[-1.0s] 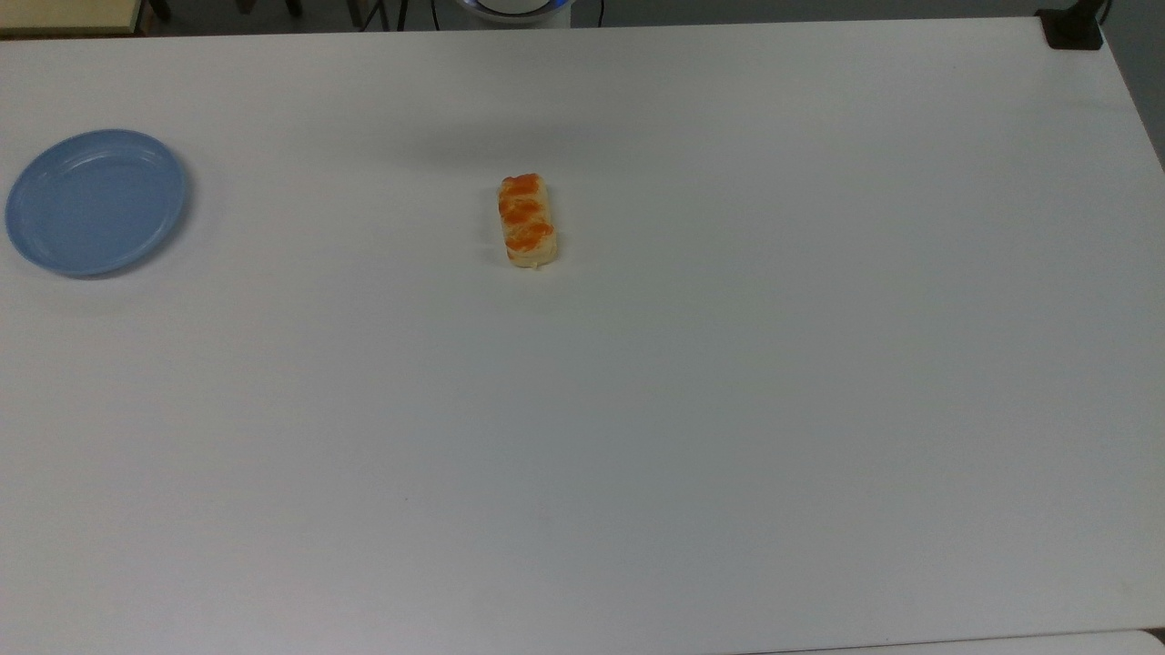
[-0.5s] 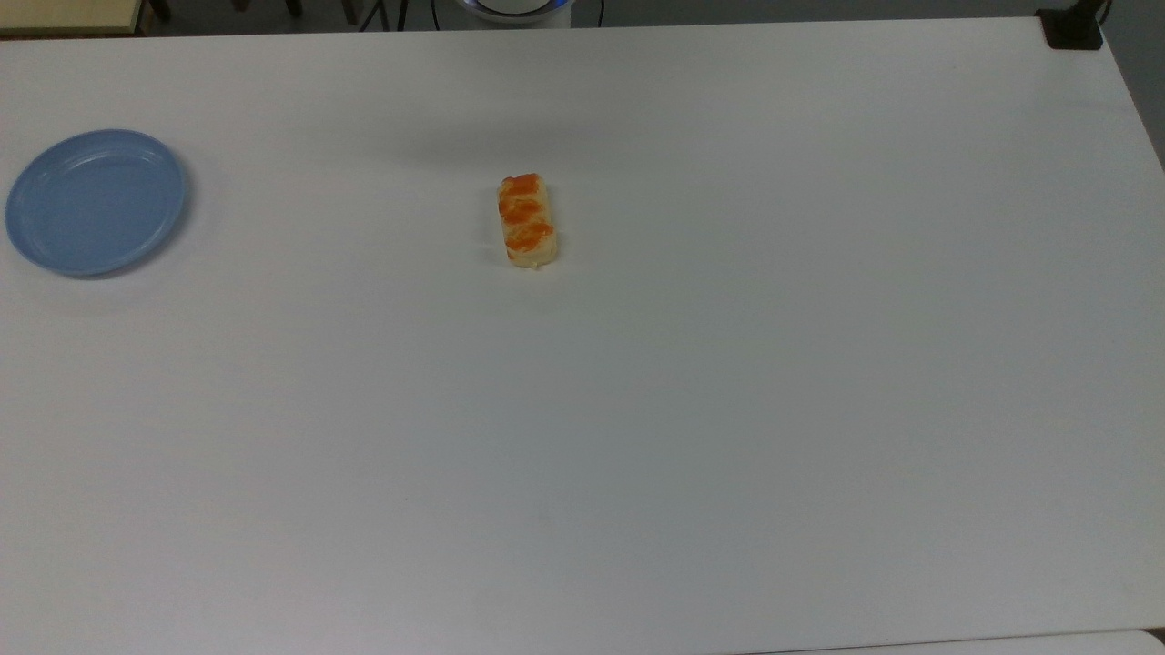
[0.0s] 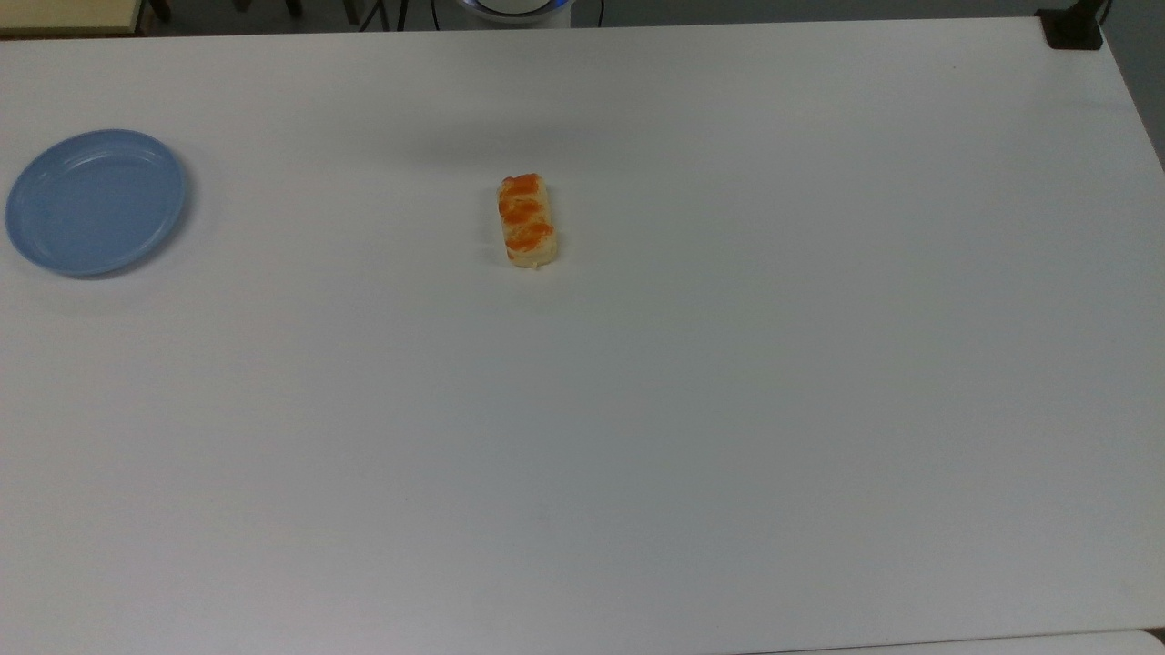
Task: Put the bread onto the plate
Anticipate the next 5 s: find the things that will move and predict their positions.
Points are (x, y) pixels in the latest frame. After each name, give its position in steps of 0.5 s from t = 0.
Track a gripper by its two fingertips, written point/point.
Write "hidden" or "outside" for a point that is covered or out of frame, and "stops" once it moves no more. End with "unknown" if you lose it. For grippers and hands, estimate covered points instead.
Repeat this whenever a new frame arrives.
golden bread roll: (528, 222) (528, 222) (528, 222) (528, 222) (528, 222) (528, 222) (528, 222) (528, 222) (528, 222) (516, 225) (501, 219)
gripper: (253, 7)/(354, 20) (255, 8)/(356, 21) (259, 10)/(360, 22) (263, 13)/(364, 25) (269, 17)/(372, 18) (336, 31)/(430, 22) (374, 116)/(460, 105) (428, 169)/(506, 160) (475, 228)/(548, 229) (487, 247)/(532, 249) (499, 242)/(510, 242)

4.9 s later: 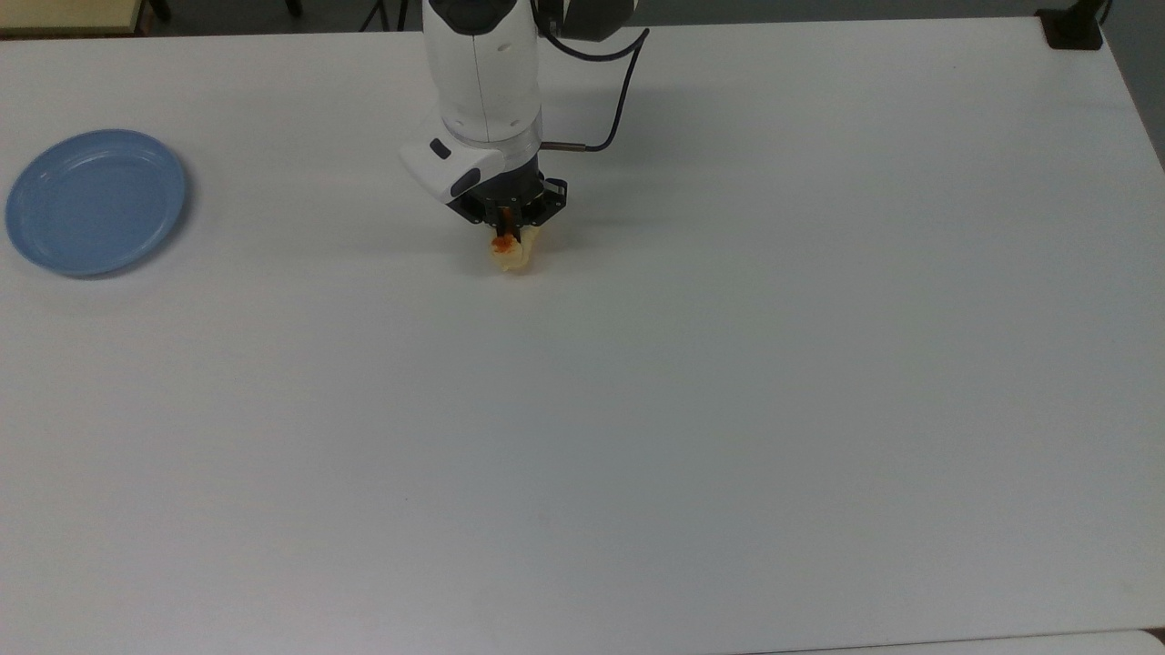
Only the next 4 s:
golden bread roll: (515, 226) (394, 171) (218, 129) (127, 166) (96, 192) (87, 202) stops
gripper: (499, 243)/(511, 243) (367, 182)/(378, 182) (203, 142)/(213, 141) (114, 181)/(124, 180) (80, 208)/(89, 208) (54, 215)/(85, 215) outside/(78, 192) (13, 106)/(95, 124) (130, 25)/(208, 48)

